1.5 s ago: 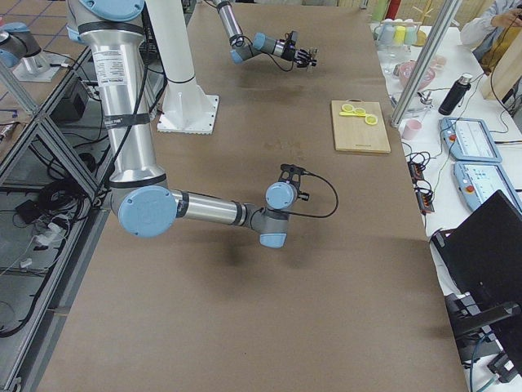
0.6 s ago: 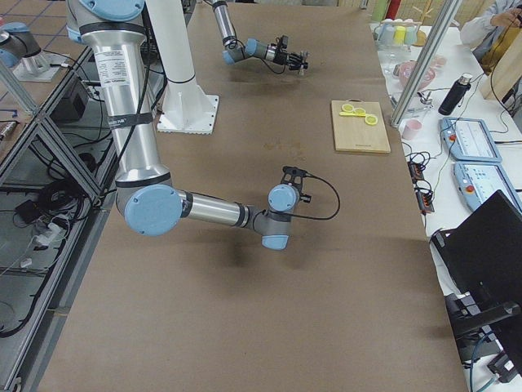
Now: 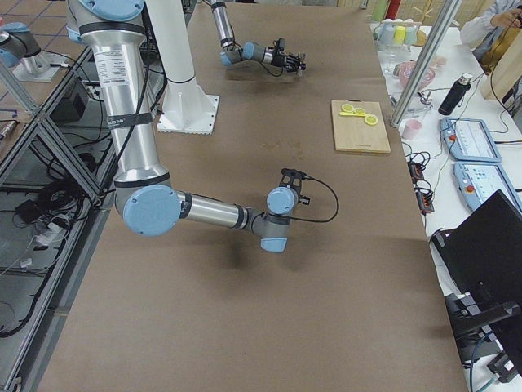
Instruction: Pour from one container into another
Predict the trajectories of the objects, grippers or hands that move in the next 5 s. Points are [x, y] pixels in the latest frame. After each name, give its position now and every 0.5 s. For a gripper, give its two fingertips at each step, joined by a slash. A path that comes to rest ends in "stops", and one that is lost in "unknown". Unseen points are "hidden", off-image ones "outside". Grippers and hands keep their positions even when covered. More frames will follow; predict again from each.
robot's left gripper: [304, 66]/[304, 69] [304, 67]/[304, 69] [304, 67]/[304, 69] [304, 67]/[304, 70] [303, 66]/[303, 71] [301, 62]/[301, 71] [298, 59]/[298, 69] [294, 52]/[293, 61] [289, 29]/[287, 39] [303, 19]/[300, 31] [324, 10]/[322, 23]
robot's right gripper: [289, 195]/[300, 197] [289, 195]/[300, 198] [289, 194]/[300, 197] [285, 193]/[304, 198] [284, 193]/[305, 198] [287, 192]/[308, 197] [291, 186]/[313, 192] [297, 181]/[319, 188] [308, 180]/[328, 194] [315, 190]/[327, 211] [310, 228]/[317, 251]

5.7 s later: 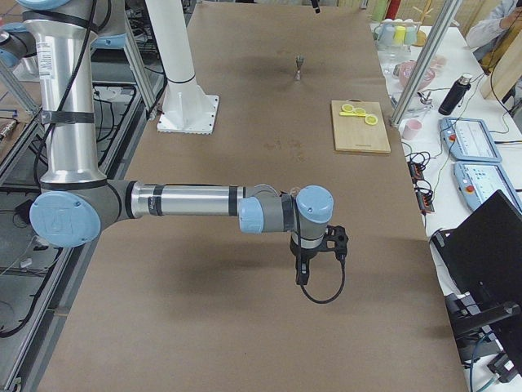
robot's left gripper: [316, 4]/[316, 14] [303, 4]/[305, 12] outside outside outside outside outside stops
robot's right gripper: [299, 252]/[300, 279] [291, 230]/[289, 257] [289, 240]/[287, 268] [281, 253]/[280, 281] [279, 254]/[278, 283] [280, 254]/[278, 282] [280, 254]/[278, 283] [280, 254]/[279, 283] [281, 253]/[280, 282] stops

